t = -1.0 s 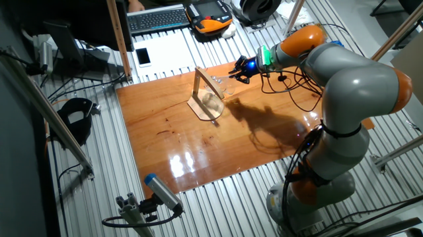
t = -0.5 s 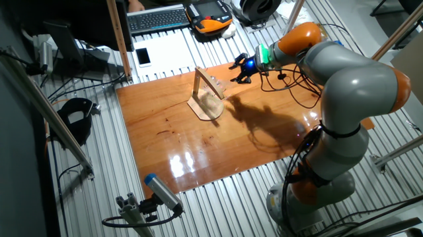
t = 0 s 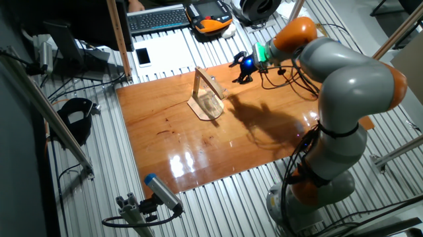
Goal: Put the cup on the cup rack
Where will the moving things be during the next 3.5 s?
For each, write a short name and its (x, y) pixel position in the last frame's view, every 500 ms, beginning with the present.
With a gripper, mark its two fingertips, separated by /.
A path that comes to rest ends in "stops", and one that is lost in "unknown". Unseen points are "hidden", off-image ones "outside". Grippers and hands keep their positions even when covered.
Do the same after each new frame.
gripper: (230, 67)/(233, 80) (230, 69)/(234, 77) (232, 73)/(233, 74) (234, 73)/(234, 73) (236, 74)/(236, 74) (237, 74)/(237, 74) stops

